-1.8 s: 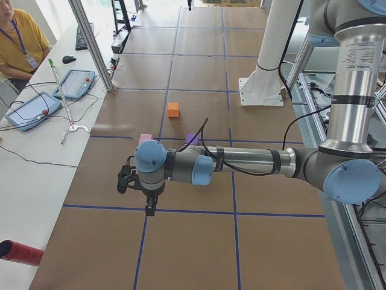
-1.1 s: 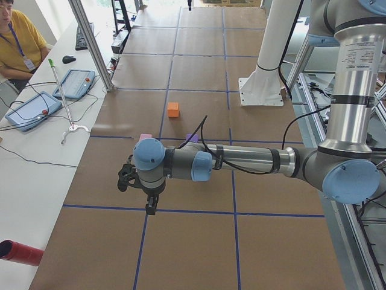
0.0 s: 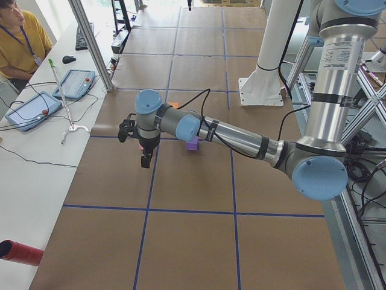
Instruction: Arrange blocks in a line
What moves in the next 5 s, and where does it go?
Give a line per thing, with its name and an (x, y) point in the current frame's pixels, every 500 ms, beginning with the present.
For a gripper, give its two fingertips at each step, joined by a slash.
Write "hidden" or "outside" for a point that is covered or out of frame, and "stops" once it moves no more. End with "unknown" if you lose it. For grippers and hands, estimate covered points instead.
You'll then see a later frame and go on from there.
orange block: (173, 109) (173, 109) (173, 109) (173, 109) (173, 109) (173, 109) (173, 109) (173, 109) (173, 109) (171, 106) (166, 104)
left gripper: (145, 167)/(147, 162) (150, 133)/(153, 130) (158, 122)/(159, 119) (165, 113)/(166, 110) (171, 106)/(171, 103) (172, 109)/(172, 105) (173, 112)/(173, 107) (173, 113)/(174, 108) (173, 113)/(173, 109) (170, 110)/(171, 105) (165, 108)/(167, 103)

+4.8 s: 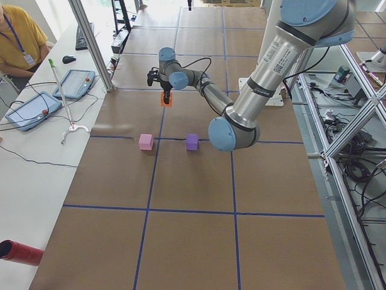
orange block: (166, 100) (165, 114) (164, 129) (164, 137) (166, 139) (168, 141) stops
left gripper: (166, 103)/(167, 98) (164, 118)/(166, 113) (162, 133)/(165, 128) (163, 141)/(165, 135) (165, 143)/(167, 138) (167, 145)/(168, 140) (168, 146)/(169, 141) (168, 145)/(169, 139) (168, 143)/(169, 138) (167, 142)/(168, 137) (157, 146)/(158, 140)

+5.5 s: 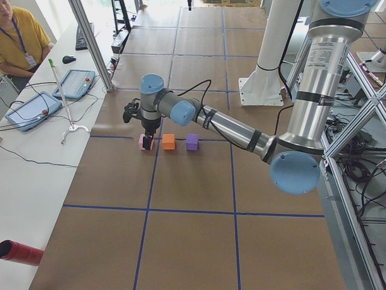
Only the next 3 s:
left gripper: (147, 149)/(148, 144) (139, 183)/(142, 178) (132, 214)/(136, 208) (135, 217)/(139, 211) (139, 217)/(142, 210) (136, 213)/(140, 207) (134, 210)/(138, 204)

